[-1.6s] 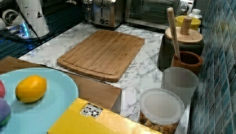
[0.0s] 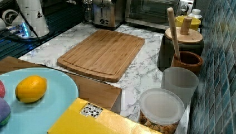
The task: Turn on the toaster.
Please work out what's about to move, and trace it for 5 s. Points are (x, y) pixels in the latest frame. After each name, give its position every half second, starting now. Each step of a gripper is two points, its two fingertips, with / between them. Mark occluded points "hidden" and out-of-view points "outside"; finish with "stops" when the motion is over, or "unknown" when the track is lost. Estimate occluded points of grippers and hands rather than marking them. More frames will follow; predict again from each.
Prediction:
black toaster lever: (101, 6) (101, 6) (101, 6) (101, 6) (101, 6) (101, 7) (101, 9) (101, 11) (101, 13) (101, 14) (101, 15)
robot gripper: outside outside outside outside (100, 3)/(102, 3) (99, 5)/(102, 6) (99, 8)/(102, 8) (99, 10)/(102, 10) (99, 11)/(102, 12) (99, 12)/(102, 13) (100, 13)/(103, 14)

